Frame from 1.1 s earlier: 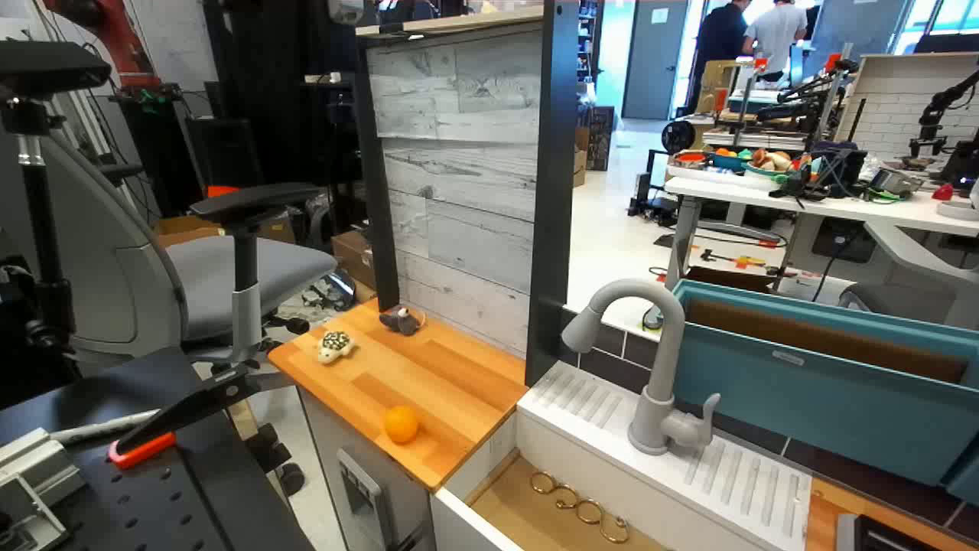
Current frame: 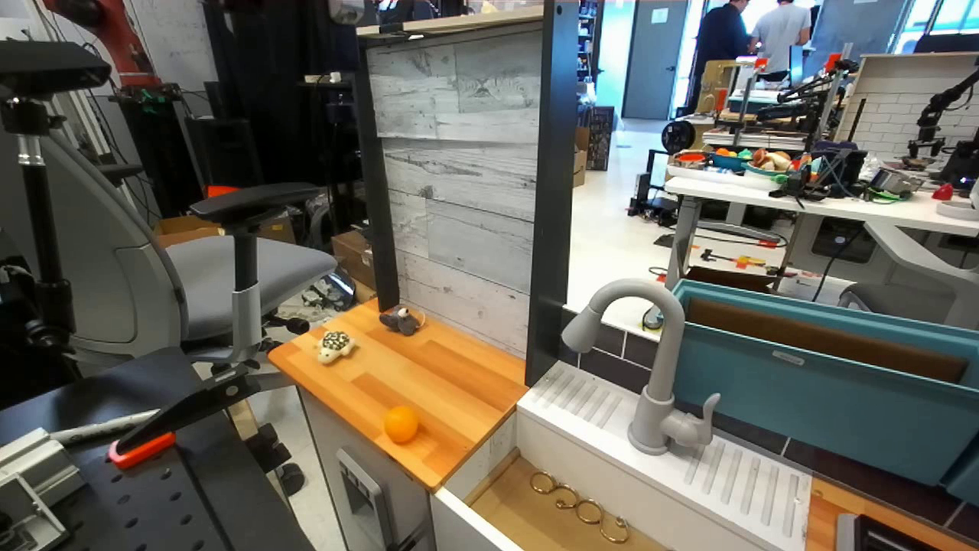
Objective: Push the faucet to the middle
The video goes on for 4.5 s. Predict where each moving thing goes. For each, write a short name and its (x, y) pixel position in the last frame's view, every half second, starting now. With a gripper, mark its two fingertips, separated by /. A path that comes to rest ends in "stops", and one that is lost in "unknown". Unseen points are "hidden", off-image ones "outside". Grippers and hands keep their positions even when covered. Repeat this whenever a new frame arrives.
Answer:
gray toy faucet: (636, 364) (636, 364) (636, 364) (636, 364) (636, 364) (636, 364) (636, 364) (638, 366) (645, 374) (658, 387)
gripper: (343, 71)/(267, 77) (419, 160)/(349, 153) (511, 277)/(454, 254) (573, 334)/(520, 305) (598, 335)/(552, 301) (610, 353)/(567, 318) (603, 361)/(559, 328) (616, 370)/(571, 335) (660, 436)/(609, 383) (685, 468)/(632, 402)

